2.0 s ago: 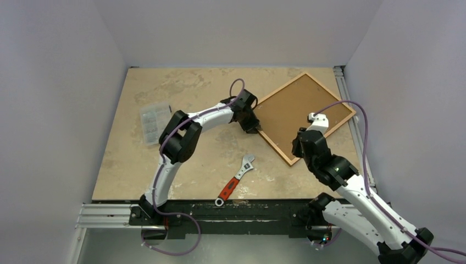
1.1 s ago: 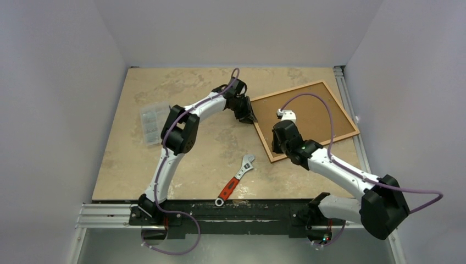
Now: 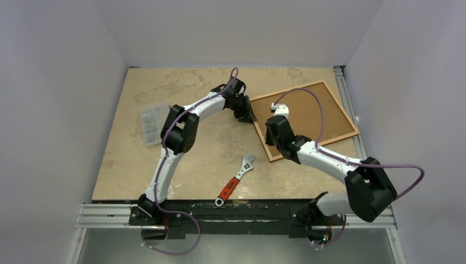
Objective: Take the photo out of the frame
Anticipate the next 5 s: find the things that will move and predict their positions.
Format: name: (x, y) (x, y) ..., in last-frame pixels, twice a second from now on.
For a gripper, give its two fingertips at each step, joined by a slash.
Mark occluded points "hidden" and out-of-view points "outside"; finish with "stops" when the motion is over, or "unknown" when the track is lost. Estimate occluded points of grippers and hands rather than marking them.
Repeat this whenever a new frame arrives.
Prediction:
orange-handled screwdriver: hidden hidden hidden hidden hidden hidden hidden hidden (246, 161) (215, 181) (212, 178)
robot's left gripper: (253, 122)/(256, 121) (253, 121)/(256, 120) (253, 121)/(256, 120) (253, 121)/(256, 120) (253, 121)/(256, 120) (253, 121)/(256, 120) (253, 122)/(257, 120) (247, 116)/(259, 110) (221, 99)/(235, 95) (211, 107)/(226, 107) (214, 109)/(227, 110)
robot's right gripper: (268, 134)/(271, 134) (268, 131)/(270, 131) (270, 131)/(273, 131) (267, 135)/(270, 134) (265, 131)/(268, 131) (267, 131)/(269, 131) (271, 127)/(274, 127) (273, 139)/(276, 138) (244, 164)/(246, 164) (212, 179)/(214, 179) (210, 176)/(214, 178)

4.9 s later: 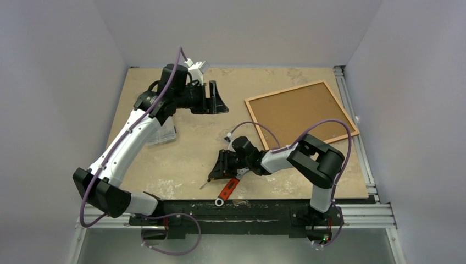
orange-handled screwdriver: (213, 179) (209, 172) (205, 166) (203, 162) (203, 162) (203, 162) (203, 162) hidden hidden hidden hidden
robot's left gripper: (214, 109)/(227, 109) (214, 110)/(227, 109) (214, 109)/(227, 109) (218, 112)/(229, 111) (232, 119)/(243, 120) (248, 132)/(259, 142) (258, 142)/(270, 161) (272, 147)/(278, 168) (276, 143)/(277, 160) (272, 143)/(272, 147) (275, 139)/(275, 143)
robot's right gripper: (209, 176)/(213, 177) (210, 174)/(215, 177) (212, 171)/(222, 173) (254, 150)/(272, 155) (301, 151)/(318, 165) (306, 143)/(312, 151) (307, 144)/(310, 148) (307, 146)/(309, 150) (306, 147)/(307, 150) (306, 141)/(308, 144) (316, 120)/(330, 131)

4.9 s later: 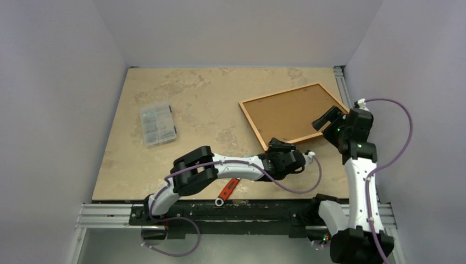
wooden picture frame: (294, 114) (294, 113) (294, 112) (294, 111) (293, 110) (292, 108) (293, 101) (297, 90) (302, 86) (311, 89) (315, 88)
brown backing board: (294, 114) (294, 113) (294, 112) (294, 111) (293, 110) (292, 108) (293, 101) (297, 90) (302, 86) (311, 89) (315, 88)
robot's left gripper: (274, 139)/(275, 144) (273, 137)/(273, 142) (273, 136)/(273, 141) (273, 136)/(274, 141) (273, 137)/(274, 142) (273, 137)/(277, 147) (253, 129)/(258, 141) (226, 119)/(234, 130) (222, 115)/(231, 125) stops
robot's right gripper: (313, 123)/(327, 135) (320, 120)/(338, 135) (310, 120)/(323, 138) (309, 120)/(315, 133) (305, 123)/(309, 132) (306, 118)/(307, 122) (307, 106)/(309, 109) (313, 86)/(316, 89) (316, 78)/(320, 80) (324, 81)/(328, 82) (334, 80)/(339, 81)

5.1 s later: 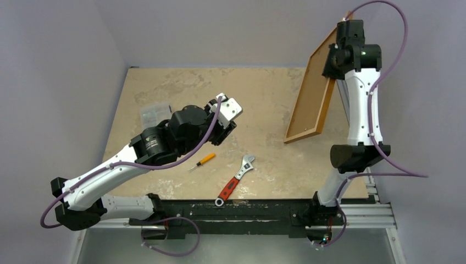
wooden picture frame: (315, 88) (304, 92) (292, 96) (292, 102) (303, 108) (309, 107) (309, 109) stops
printed photo of a plant: hidden hidden (288, 99) (293, 103) (303, 109) (309, 109) (309, 110) (310, 112) stops
robot's right gripper: (328, 75)/(333, 76) (304, 63)/(309, 63) (282, 69)/(286, 68) (275, 82)/(279, 81) (283, 95)/(286, 93) (287, 96)/(290, 94) (286, 98)/(289, 95) (278, 104)/(287, 98) (270, 106)/(286, 99) (275, 115)/(289, 114) (277, 120)/(281, 120)

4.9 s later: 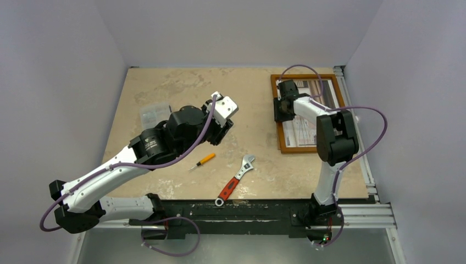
wooden picture frame: (311, 112) (318, 106) (309, 96) (280, 96) (256, 107) (250, 111) (245, 113) (242, 113) stops
robot's left gripper: (222, 116)/(230, 125) (223, 117)/(231, 126) (223, 117)/(232, 126) (210, 113)/(220, 122) (199, 111)/(209, 119) (197, 113)/(207, 121) (197, 113)/(207, 121) (198, 112)/(208, 121) (199, 113)/(209, 121) (201, 113)/(210, 121) (208, 114)/(218, 123)
robot's right gripper: (277, 121)/(282, 120) (281, 117)/(284, 117) (279, 105)/(283, 105) (237, 106)/(240, 105) (221, 115)/(224, 115) (216, 119)/(219, 119) (209, 119)/(213, 119) (206, 119)/(209, 118) (204, 117)/(207, 117) (203, 118)/(207, 118) (225, 113)/(242, 111)

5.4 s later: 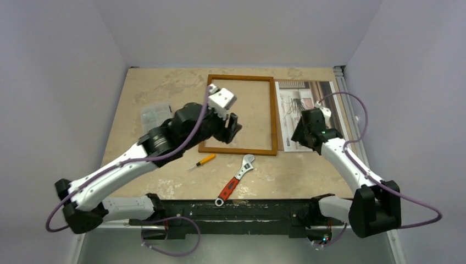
robot's left gripper: (229, 116)/(242, 126) (283, 145)/(291, 149) (298, 144)/(306, 147) (297, 136)/(305, 142) (295, 134)/(303, 135) stops
robot's right gripper: (296, 138)/(309, 143) (334, 152)/(341, 165) (342, 150)/(346, 166) (344, 144)/(348, 160) (347, 140)/(351, 154) (345, 138)/(348, 152) (344, 141)/(347, 154) (349, 140)/(352, 154) stops

